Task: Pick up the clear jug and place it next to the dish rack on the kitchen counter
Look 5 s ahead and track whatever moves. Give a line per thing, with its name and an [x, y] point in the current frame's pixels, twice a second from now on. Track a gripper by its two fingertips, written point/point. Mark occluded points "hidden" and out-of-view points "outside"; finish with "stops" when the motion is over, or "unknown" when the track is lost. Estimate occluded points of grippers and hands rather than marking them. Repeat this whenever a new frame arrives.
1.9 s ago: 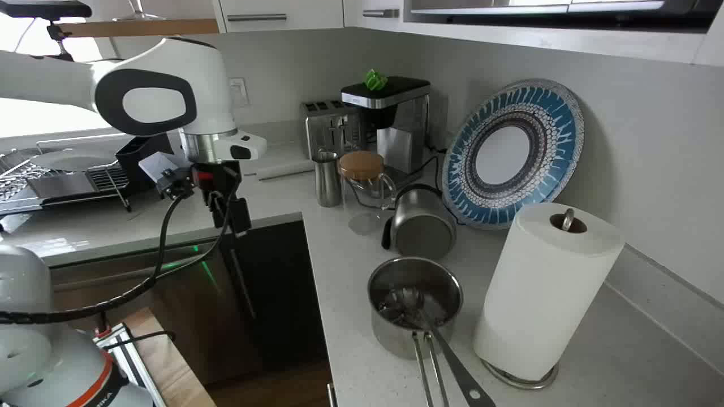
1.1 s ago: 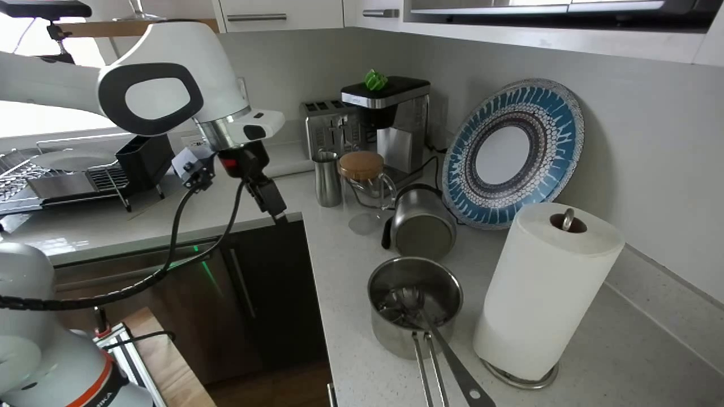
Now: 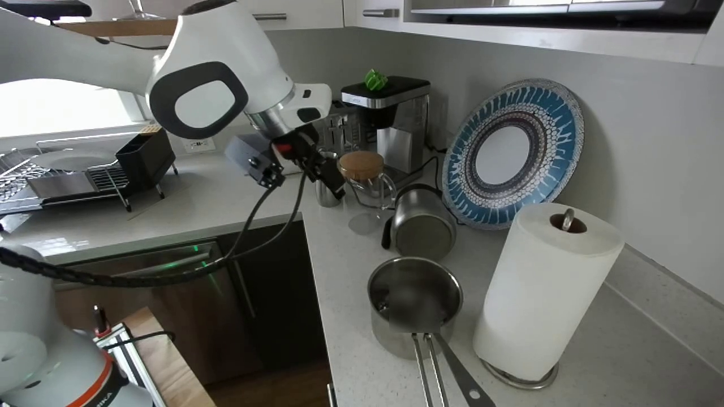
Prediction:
gripper: [340, 196]/[317, 181] [352, 192]/[318, 182] [353, 192]/[317, 186] [357, 190]/[317, 192] [390, 183]/[351, 195] [382, 174]/[347, 187] [383, 172]/[353, 189] [393, 173]/[367, 191] [388, 171]/[362, 189] [388, 178]/[363, 195] [381, 178]/[354, 192]

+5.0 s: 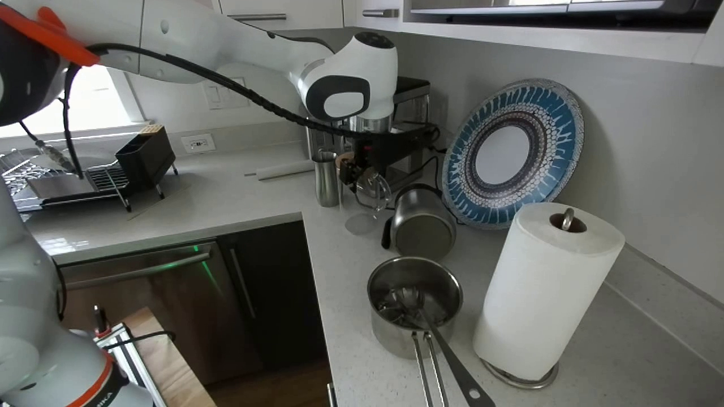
gripper: [381, 178]/[354, 192] [382, 185]/[359, 194] [386, 187]/[364, 196] [380, 186]/[370, 190] [379, 181]/[359, 189] [367, 184]/[360, 186] [367, 184]/[360, 186] [373, 181]/[366, 183] [376, 180]/[368, 182] [374, 183]/[366, 184] [372, 192]/[352, 195]

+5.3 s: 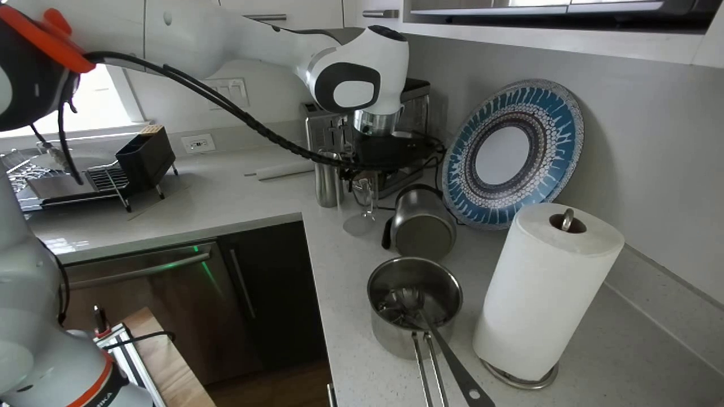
clear glass jug with wooden lid: [359, 194] [359, 194] [360, 194] [362, 193] [365, 192] [367, 190] [367, 185] [357, 175] [345, 169] [337, 169] [328, 170]
gripper: [380, 187]/[351, 191] [382, 187]/[356, 191] [370, 192]/[362, 194] [370, 192]/[362, 194] [374, 190]/[366, 192] [374, 186]/[366, 188] [374, 184]/[366, 185] [366, 171]/[358, 172] [356, 168]/[348, 169] [349, 168]/[341, 170] [341, 168]/[333, 170]

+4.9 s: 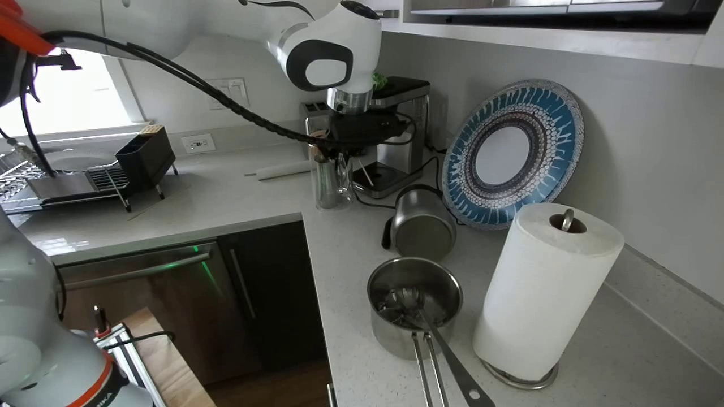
clear glass jug with wooden lid: [331, 170] [320, 170] [311, 167] [295, 161] [290, 157] [289, 158] [285, 158] [266, 147] [244, 141] [234, 141] [226, 143]
gripper: [343, 168]/[336, 170] [333, 165]/[326, 166] [324, 162]/[317, 163] [310, 154]/[303, 156] [304, 149]/[298, 152] [304, 152]/[298, 154] [300, 153]/[294, 155] [281, 139]/[276, 141] [259, 131]/[254, 134] [255, 130]/[251, 133] [249, 133]/[245, 135]

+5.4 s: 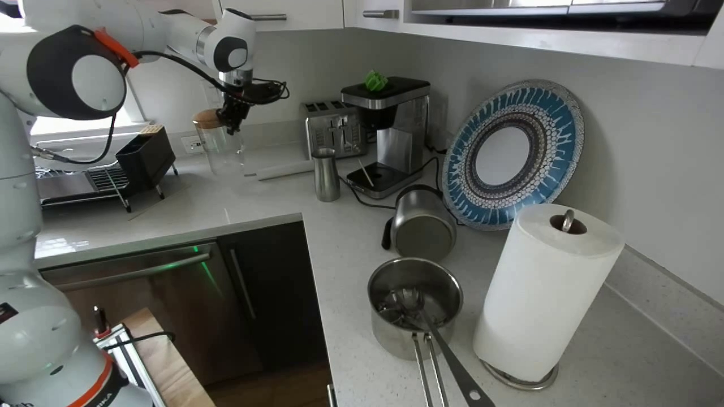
clear glass jug with wooden lid: [219, 144] [214, 145] [208, 146] [204, 148] [207, 150] stops
gripper: [236, 132]/[232, 134] [224, 132]/[219, 135] [221, 135]/[217, 137] [221, 138]/[217, 140] [223, 140]/[219, 142] [225, 139]/[221, 141] [226, 140]/[222, 143] [226, 141]/[222, 143] [226, 142]/[222, 144] [228, 134]/[217, 141] [229, 123]/[212, 132]

